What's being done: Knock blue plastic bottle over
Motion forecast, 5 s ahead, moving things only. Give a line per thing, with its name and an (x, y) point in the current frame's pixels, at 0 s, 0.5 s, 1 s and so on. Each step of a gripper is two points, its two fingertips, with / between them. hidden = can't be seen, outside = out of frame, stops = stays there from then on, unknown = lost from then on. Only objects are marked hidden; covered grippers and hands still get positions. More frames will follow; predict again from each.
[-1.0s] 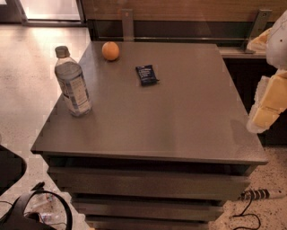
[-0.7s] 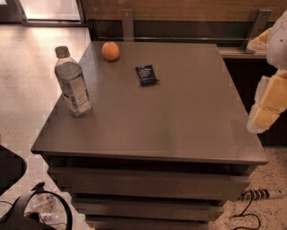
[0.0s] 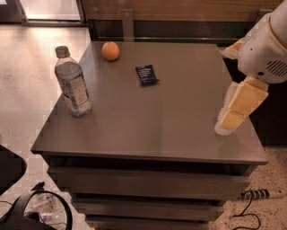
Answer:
robot gripper: (219, 131)/(223, 53) (183, 131)/(194, 63) (157, 125)/(173, 64) (138, 118)/(155, 60) (118, 110)/(138, 56) (105, 108)/(125, 58) (93, 106)/(111, 60) (80, 106)/(102, 61) (69, 105)/(93, 61) (64, 95)/(79, 67) (61, 90)/(73, 71)

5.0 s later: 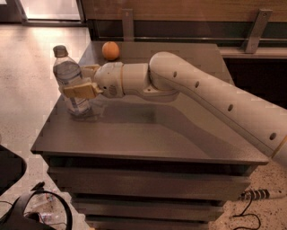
clear plastic bottle with blue label: (72, 82) (71, 83) (76, 80) (86, 75) (97, 72) (106, 74) (110, 78) (110, 86) (107, 96) (100, 101) (95, 102)
robot gripper: (61, 90)/(73, 71) (60, 90)/(72, 71) (65, 88)/(76, 69) (75, 84)/(84, 65) (87, 81)/(95, 64) (96, 83)/(102, 66) (99, 87)/(105, 70) (100, 96)/(105, 79) (97, 106)/(103, 89) (92, 113)/(98, 95) (87, 115)/(94, 97)

